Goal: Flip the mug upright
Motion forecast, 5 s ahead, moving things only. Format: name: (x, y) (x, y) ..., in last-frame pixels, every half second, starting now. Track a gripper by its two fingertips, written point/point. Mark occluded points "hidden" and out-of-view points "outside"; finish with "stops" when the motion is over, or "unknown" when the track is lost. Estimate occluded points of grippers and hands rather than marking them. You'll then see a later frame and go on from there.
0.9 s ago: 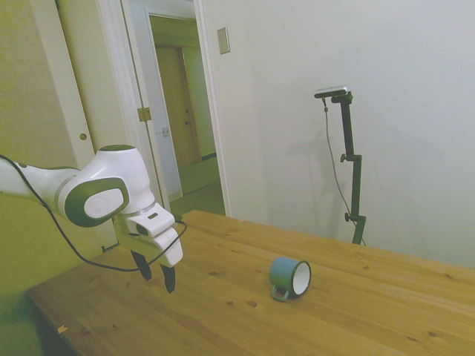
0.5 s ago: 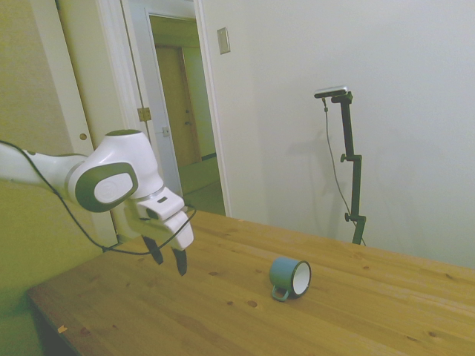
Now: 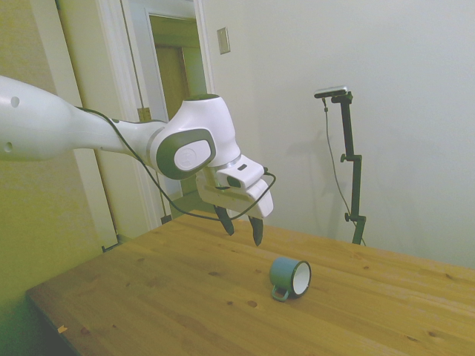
gripper: (248, 243)/(224, 233) (274, 250)/(248, 240) (304, 253)/(277, 241) (311, 268)/(283, 253) (310, 270)/(283, 253) (309, 276)/(283, 257) (298, 275)/(274, 254) (294, 272)/(273, 249) (289, 273)/(271, 249) stops

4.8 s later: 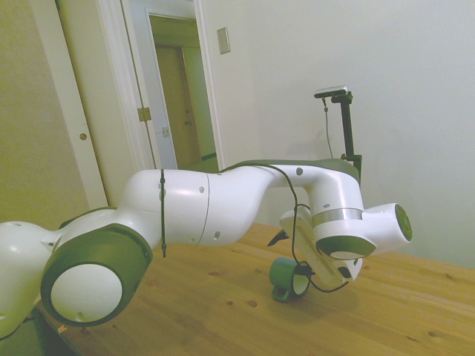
teal enamel mug: (289, 278) (287, 278) (286, 276) (293, 269) (287, 263) (254, 270) (240, 278) (246, 276) stops
gripper: (287, 270)/(270, 246) (284, 269)/(272, 252) (281, 264)/(276, 258) (281, 255)/(281, 255) (284, 255)/(284, 255) (238, 262)/(238, 262) (225, 271)/(225, 271) (236, 271)/(236, 271) (236, 271)/(236, 271) (237, 266)/(232, 265) (226, 261)/(209, 257)

